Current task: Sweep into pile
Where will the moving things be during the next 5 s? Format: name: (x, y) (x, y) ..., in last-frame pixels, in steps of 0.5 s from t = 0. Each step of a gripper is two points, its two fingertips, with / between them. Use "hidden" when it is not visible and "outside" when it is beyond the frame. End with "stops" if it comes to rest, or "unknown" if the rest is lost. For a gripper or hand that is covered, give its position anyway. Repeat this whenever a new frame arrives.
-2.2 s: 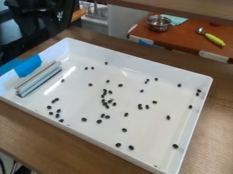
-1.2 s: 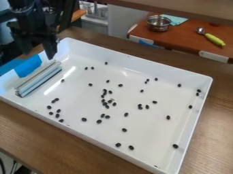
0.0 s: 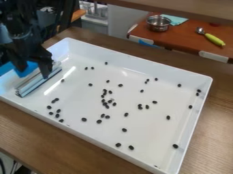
silver aluminium bar: (39, 79) (38, 80) (37, 85) (40, 88) (59, 96) (78, 104) (96, 112) (114, 121) (130, 135) (98, 79) (60, 47)
black beans: (114, 102) (114, 102) (114, 102) (114, 103) (116, 104) (118, 105) (123, 108) (128, 113) (131, 121) stops
white plastic tray: (110, 98) (110, 98) (110, 98) (110, 98) (111, 99) (111, 99) (111, 100) (111, 100) (109, 103) stops
black robot gripper: (22, 72)/(46, 78) (23, 78)/(40, 83) (24, 86)/(35, 90) (27, 90)/(39, 95) (45, 98)/(58, 103) (64, 106)/(77, 112) (83, 115)/(96, 120) (101, 124)/(115, 130) (118, 137)/(134, 143) (85, 82)/(98, 85) (46, 49)/(58, 52)

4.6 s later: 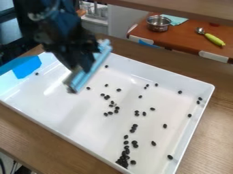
silver aluminium bar: (88, 66) (54, 43) (46, 44) (51, 54) (59, 63) (67, 68) (78, 71) (90, 78) (98, 81) (106, 84) (117, 95)
black beans: (132, 121) (132, 121) (132, 121) (132, 121) (132, 121) (132, 121) (132, 121) (133, 122) (134, 122) (135, 122) (136, 124)
black robot gripper: (74, 69)/(87, 72) (39, 44)/(51, 47) (33, 46)/(44, 48) (38, 55)/(50, 58) (47, 64)/(58, 67) (56, 68)/(67, 71) (67, 71)/(77, 75) (78, 77)/(89, 81) (86, 80)/(97, 85) (95, 83)/(104, 89) (106, 95)/(114, 102)

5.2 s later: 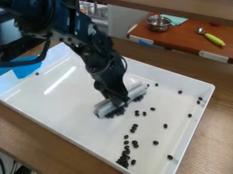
silver aluminium bar: (121, 100) (127, 119) (113, 102) (105, 92) (99, 87) (96, 83) (101, 79) (111, 83) (122, 86) (125, 85) (138, 88)
black beans: (137, 125) (141, 131) (143, 133) (143, 133) (143, 133) (143, 133) (144, 133) (144, 133) (146, 133) (150, 128) (152, 128)
white plastic tray: (109, 103) (109, 103) (109, 103) (109, 103) (109, 103) (109, 103) (109, 103) (109, 103) (110, 102) (111, 99) (112, 99)
black robot gripper: (111, 100)/(118, 107) (115, 120)/(121, 127) (101, 102)/(107, 109) (93, 92)/(100, 98) (88, 87)/(98, 92) (86, 82)/(97, 87) (91, 80)/(103, 84) (100, 83)/(111, 87) (111, 86)/(122, 92) (114, 84)/(125, 89) (127, 87)/(137, 94)

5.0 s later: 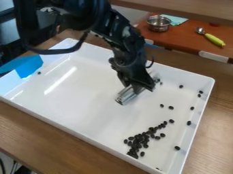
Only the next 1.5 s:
silver aluminium bar: (138, 88) (145, 93) (153, 99) (159, 103)
black beans: (152, 128) (153, 129) (152, 131) (152, 133)
black robot gripper: (127, 87)/(137, 94) (135, 92)/(145, 98) (141, 97)/(150, 103) (146, 101)/(155, 108)

